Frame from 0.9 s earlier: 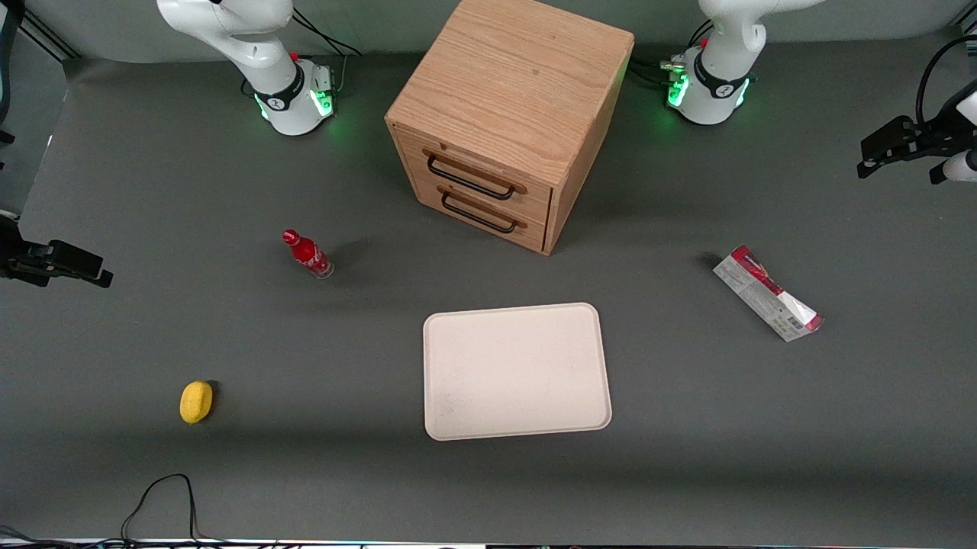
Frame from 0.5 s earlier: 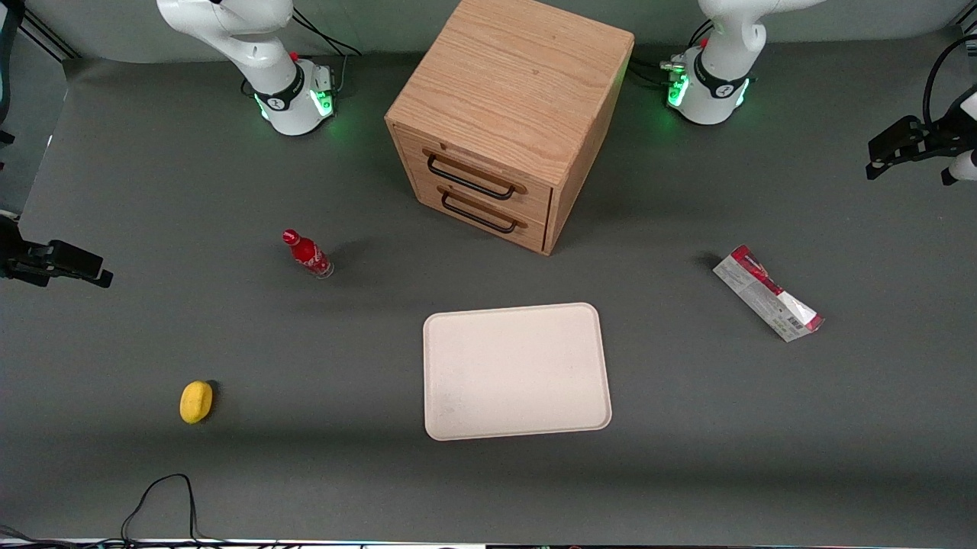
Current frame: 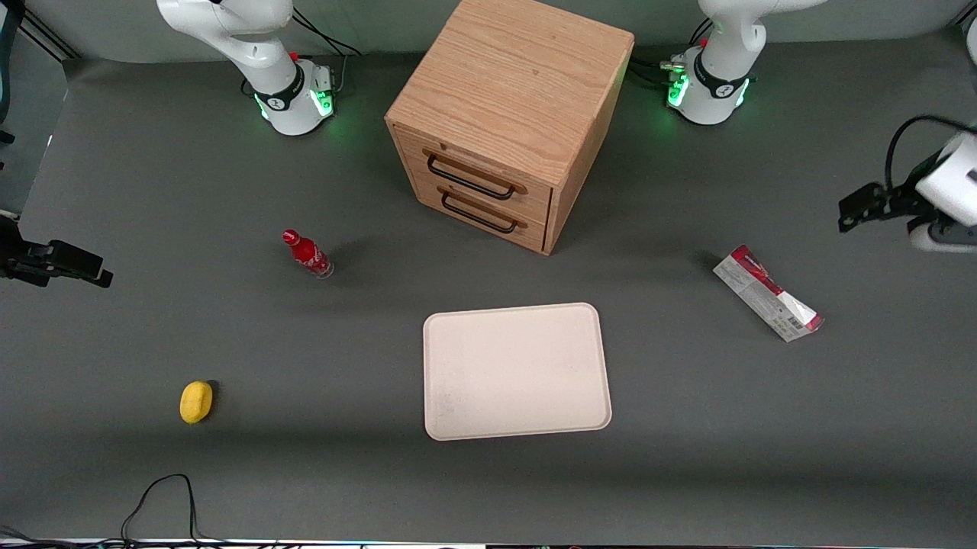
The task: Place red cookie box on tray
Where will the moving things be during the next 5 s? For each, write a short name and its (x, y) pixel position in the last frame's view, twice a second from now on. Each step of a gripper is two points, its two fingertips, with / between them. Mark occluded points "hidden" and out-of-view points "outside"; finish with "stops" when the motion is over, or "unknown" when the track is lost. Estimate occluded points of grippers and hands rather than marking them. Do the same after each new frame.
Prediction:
red and white cookie box: (768, 293) (768, 293) (768, 293) (768, 293) (769, 293) (793, 299) (816, 306) (765, 307) (658, 315) (612, 334) (583, 354)
gripper: (844, 226)/(908, 230) (809, 286)/(856, 267) (774, 310)/(808, 287) (756, 315)/(785, 290) (760, 303)/(771, 294) (773, 296)/(776, 294) (813, 312)/(816, 311) (760, 314)/(764, 313) (649, 318)/(653, 318) (581, 342)/(584, 342) (580, 357)/(583, 357)

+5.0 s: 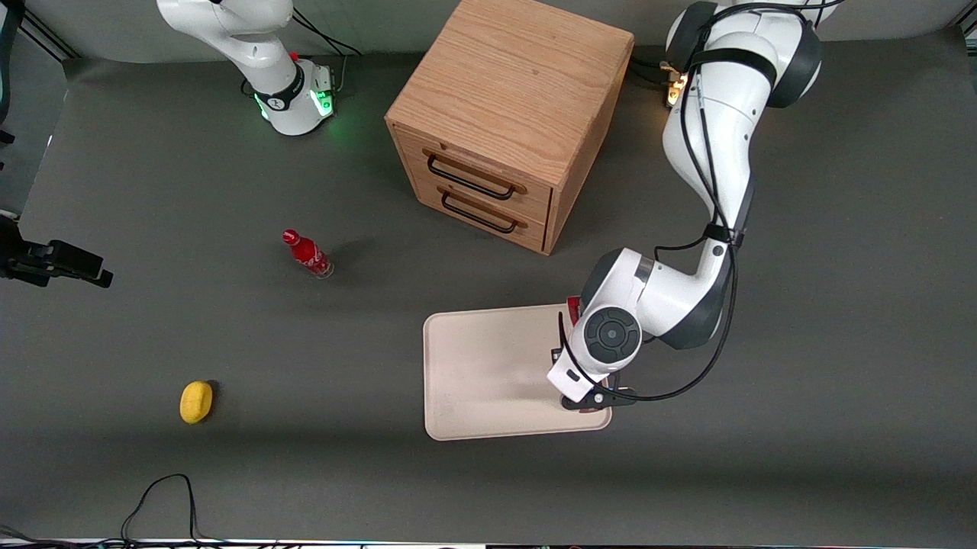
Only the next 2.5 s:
gripper: (580, 358)/(583, 357) (572, 369)/(587, 368) (569, 376)/(616, 371) (699, 346)/(754, 334) (808, 241)/(871, 235) (816, 172)/(883, 168)

